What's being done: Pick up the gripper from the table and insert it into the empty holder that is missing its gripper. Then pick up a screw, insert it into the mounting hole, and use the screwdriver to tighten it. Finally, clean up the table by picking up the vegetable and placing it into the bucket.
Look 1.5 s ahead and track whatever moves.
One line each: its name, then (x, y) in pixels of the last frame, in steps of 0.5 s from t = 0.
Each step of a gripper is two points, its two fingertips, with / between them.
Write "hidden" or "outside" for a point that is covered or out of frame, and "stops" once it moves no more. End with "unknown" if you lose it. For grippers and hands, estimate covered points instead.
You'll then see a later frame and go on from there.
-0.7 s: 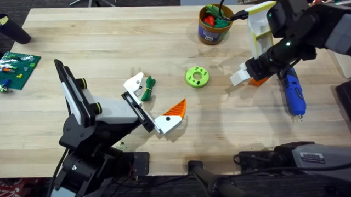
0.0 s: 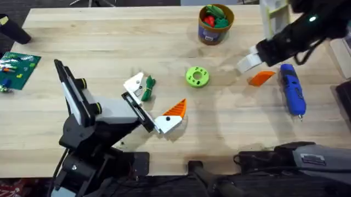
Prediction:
right gripper: (240, 70)/(250, 51) (271, 70)/(280, 58) (256, 82)/(262, 73) (255, 82)/(261, 72)

